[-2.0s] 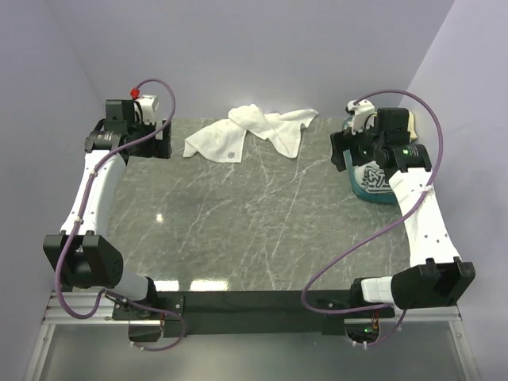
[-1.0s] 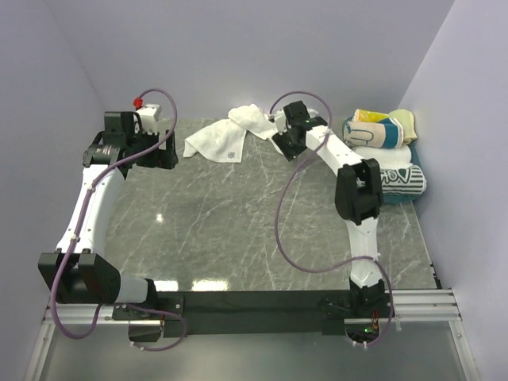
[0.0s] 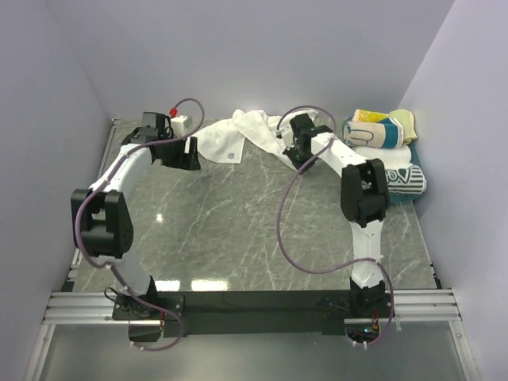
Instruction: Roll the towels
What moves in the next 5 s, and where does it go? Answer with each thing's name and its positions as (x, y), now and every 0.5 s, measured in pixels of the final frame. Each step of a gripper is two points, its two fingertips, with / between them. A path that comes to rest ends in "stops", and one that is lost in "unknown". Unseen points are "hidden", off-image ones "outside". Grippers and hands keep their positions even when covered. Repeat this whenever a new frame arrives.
white towel: (250, 136) (260, 147) (274, 152) (258, 159) (244, 165) (236, 152) (276, 170) (278, 179) stops
robot's left gripper: (184, 164)/(201, 167) (222, 161)/(233, 165) (223, 172)/(223, 172) (158, 193)/(158, 193) (150, 179)/(150, 179) (120, 120)/(120, 120) (100, 109)/(100, 109) (177, 169)/(189, 173) (192, 180)/(203, 179) (201, 178)/(207, 177) (203, 179)/(203, 179)
robot's right gripper: (301, 172)/(301, 172) (317, 182)/(317, 182) (329, 187)/(329, 187) (332, 191)/(332, 191) (332, 184)/(332, 184) (345, 135)/(345, 135) (357, 119)/(357, 119) (350, 152)/(350, 152) (356, 163)/(356, 163) stops

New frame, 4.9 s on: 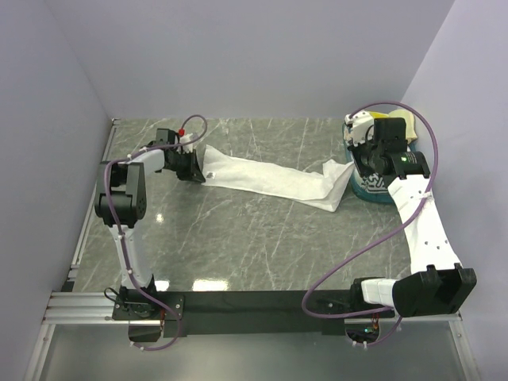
white towel: (278, 180) (264, 166) (237, 157) (232, 145) (228, 165) (227, 189) (226, 190) (226, 190) (226, 191) (226, 193) (225, 201)
robot's left gripper: (205, 180)/(205, 180) (147, 130)/(147, 130) (130, 118)/(130, 118) (127, 99)/(127, 99) (129, 172)/(129, 172) (130, 223)/(130, 223) (118, 221)/(126, 221) (136, 224)/(137, 224) (135, 230)/(136, 230) (134, 230)/(134, 230) (126, 243)/(126, 243)
robot's right gripper: (360, 164)/(360, 164) (362, 140)/(362, 140) (344, 113)/(344, 113) (349, 79)/(349, 79) (332, 161)/(332, 161) (328, 211)/(328, 211) (326, 224)/(331, 219) (325, 230)/(325, 230) (327, 230)/(327, 230) (332, 230)/(332, 230) (327, 243)/(328, 242)

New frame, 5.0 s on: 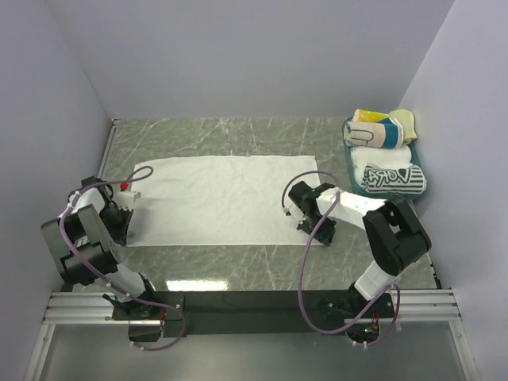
robot's left gripper: (125, 243)/(125, 243) (121, 178)/(127, 178) (133, 166)/(142, 161) (139, 167)/(147, 161) (148, 160)/(150, 158) (126, 156)/(137, 155) (140, 155)/(144, 155) (153, 178)/(154, 178) (151, 179)/(154, 179) (138, 160)/(141, 160) (141, 168)/(145, 168)
robot's right gripper: (328, 244)/(329, 242) (311, 194)/(314, 192) (317, 189)/(320, 188) (314, 190)/(317, 189) (316, 199)/(317, 198) (316, 199)/(317, 199) (311, 171)/(311, 171) (300, 189)/(300, 189) (300, 189)/(300, 189) (299, 171)/(299, 171) (306, 166)/(306, 166)

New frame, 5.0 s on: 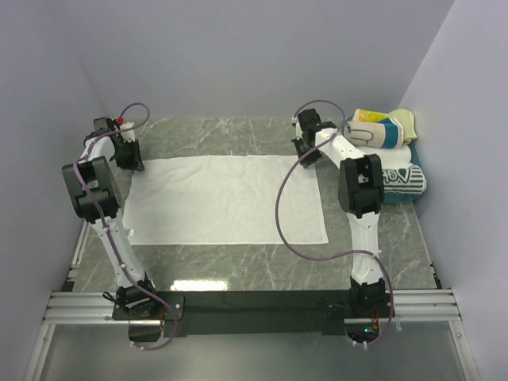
white towel: (225, 201) (225, 201) (225, 201) (225, 201) (225, 201) (225, 201) (225, 201) (225, 201) (228, 198) (232, 188) (231, 194)
robot's left gripper: (141, 168)/(144, 168) (134, 154)/(143, 153) (133, 158)/(143, 156) (133, 164)/(144, 162) (128, 156)/(135, 154) (131, 160)/(138, 159) (136, 160)/(142, 159) (141, 161)/(141, 161) (142, 155)/(142, 155) (140, 139)/(140, 139) (129, 155)/(129, 155)
robot's right gripper: (305, 166)/(305, 166) (313, 153)/(319, 151) (307, 156)/(313, 154) (309, 158)/(311, 157) (310, 157)/(310, 157) (310, 157)/(310, 157) (311, 157)/(311, 157) (311, 157)/(311, 157) (316, 154)/(316, 154) (324, 141)/(324, 141) (326, 159)/(326, 159)

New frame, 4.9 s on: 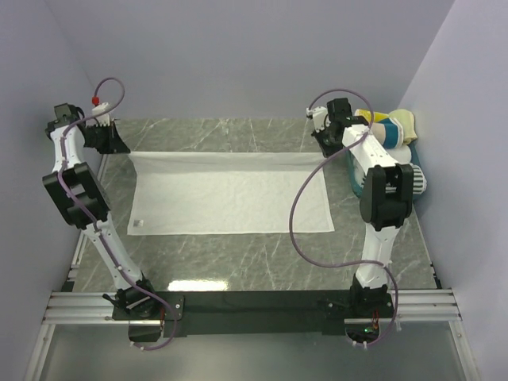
white towel: (231, 193) (230, 203) (230, 207) (231, 210) (230, 211) (230, 213) (230, 214) (230, 214) (230, 214) (231, 207) (231, 204)
robot's left gripper: (129, 150)/(129, 150) (129, 187)/(129, 187) (126, 200)/(126, 200) (132, 224)/(132, 224) (130, 223)/(130, 223) (125, 216)/(125, 216) (129, 228)/(129, 228) (120, 214)/(127, 215) (138, 219)/(143, 219) (138, 224)/(143, 223) (132, 208)/(140, 207)
robot's right gripper: (326, 155)/(326, 155) (330, 183)/(330, 183) (333, 201)/(333, 201) (334, 220)/(334, 220) (333, 221)/(333, 221) (335, 218)/(335, 218) (332, 228)/(333, 228) (329, 218)/(334, 215) (322, 223)/(326, 221) (327, 223)/(331, 221) (323, 204)/(327, 202)

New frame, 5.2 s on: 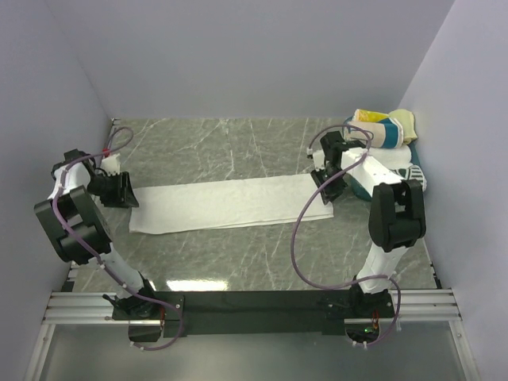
robot's left gripper: (128, 206)/(138, 205) (125, 219)/(132, 216) (128, 232)/(136, 229) (127, 225)/(133, 222) (122, 195)/(132, 191) (131, 194)/(139, 191) (134, 194)/(139, 192) (136, 189)/(136, 189) (135, 185)/(135, 185) stops
robot's right gripper: (326, 203)/(330, 201) (334, 210)/(339, 209) (329, 218)/(334, 217) (327, 219)/(330, 219) (328, 223)/(329, 223) (327, 224)/(327, 224) (327, 224)/(327, 223) (327, 224)/(327, 224) (327, 224)/(327, 224) (321, 218)/(321, 218) (321, 217)/(321, 217)

